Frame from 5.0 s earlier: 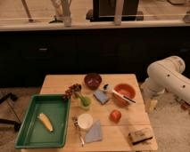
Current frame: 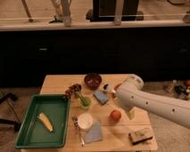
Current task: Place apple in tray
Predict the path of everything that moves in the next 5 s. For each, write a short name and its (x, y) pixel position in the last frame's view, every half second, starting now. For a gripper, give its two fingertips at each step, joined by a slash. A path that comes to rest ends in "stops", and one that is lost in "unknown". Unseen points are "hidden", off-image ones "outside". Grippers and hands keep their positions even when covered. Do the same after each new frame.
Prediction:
robot's right gripper: (130, 117)/(115, 101) (127, 118)/(112, 103) (125, 119)/(110, 104) (125, 120)/(110, 105) (125, 120)/(110, 106) (124, 121)/(109, 107) (124, 122)/(109, 108) (123, 123)/(108, 109) (123, 123)/(108, 109) (121, 123)/(108, 110) (117, 120)/(111, 114)

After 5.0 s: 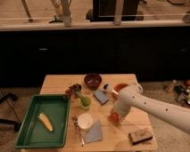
red apple: (115, 117) (111, 116) (107, 115) (103, 113) (99, 112) (95, 111) (92, 109) (88, 108) (84, 107) (80, 106) (76, 104)
robot's right gripper: (117, 120)/(111, 114) (114, 116)/(112, 114) (112, 114)/(110, 112) (106, 111)/(104, 109) (102, 110)/(100, 108) (98, 109)/(96, 107) (95, 108)/(92, 107) (89, 107)/(88, 107) (85, 106)/(83, 105) (80, 105)/(79, 104) (77, 104)/(75, 103)

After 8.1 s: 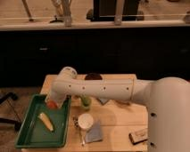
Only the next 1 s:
red apple: (52, 104) (49, 104) (47, 106)
robot's right gripper: (52, 104)/(50, 103) (49, 104)/(47, 103) (47, 105)/(46, 105)

